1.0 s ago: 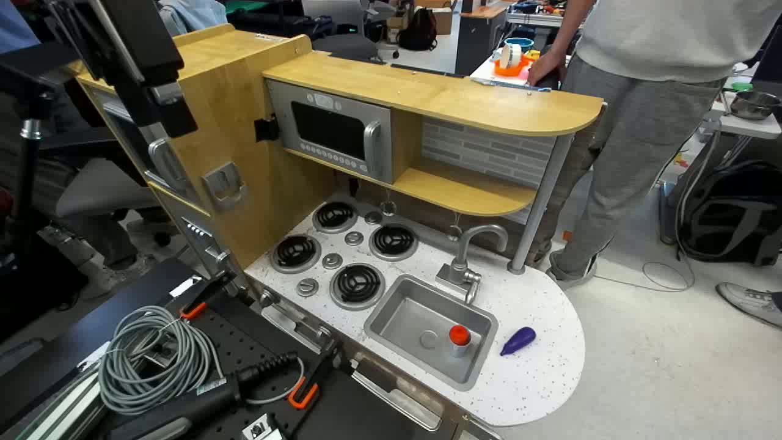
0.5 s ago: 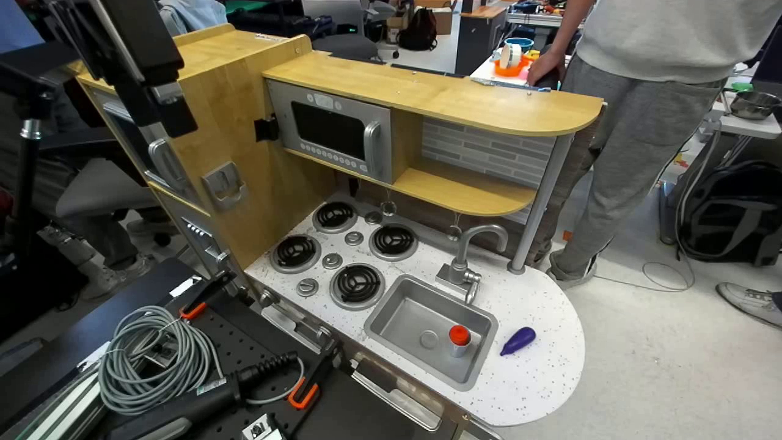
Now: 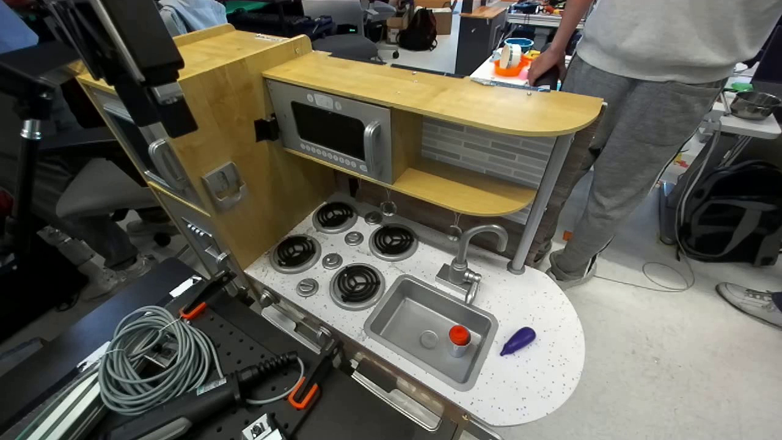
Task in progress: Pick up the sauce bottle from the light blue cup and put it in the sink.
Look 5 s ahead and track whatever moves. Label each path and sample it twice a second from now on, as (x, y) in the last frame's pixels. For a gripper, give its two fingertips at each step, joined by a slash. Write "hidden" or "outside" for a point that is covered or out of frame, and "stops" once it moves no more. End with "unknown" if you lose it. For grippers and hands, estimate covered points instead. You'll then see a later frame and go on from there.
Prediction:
gripper: (187, 131)/(155, 123) (186, 134)/(157, 124) (302, 164)/(261, 145) (414, 227)/(366, 202) (454, 284)/(407, 260) (475, 317)/(432, 293) (482, 333)/(442, 310) (483, 343)/(444, 321) (481, 347)/(443, 327) (474, 345)/(444, 329) (468, 342)/(452, 334)

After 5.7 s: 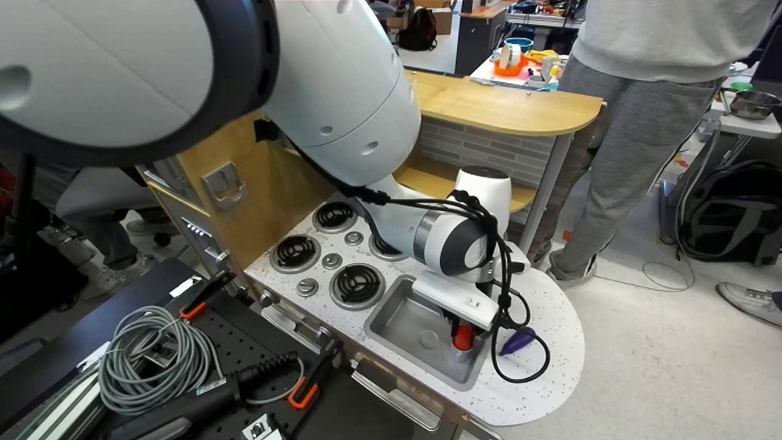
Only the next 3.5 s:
red sauce bottle: (462, 339) (441, 325) (421, 311) (397, 308) (392, 317) (401, 319) stops
gripper: (473, 343)/(457, 334) (470, 329)/(452, 320) (433, 313)/(417, 305) (407, 308)/(392, 302) (403, 316)/(388, 311) (411, 318)/(396, 313) (420, 320)/(393, 310) (423, 334)/(387, 317)

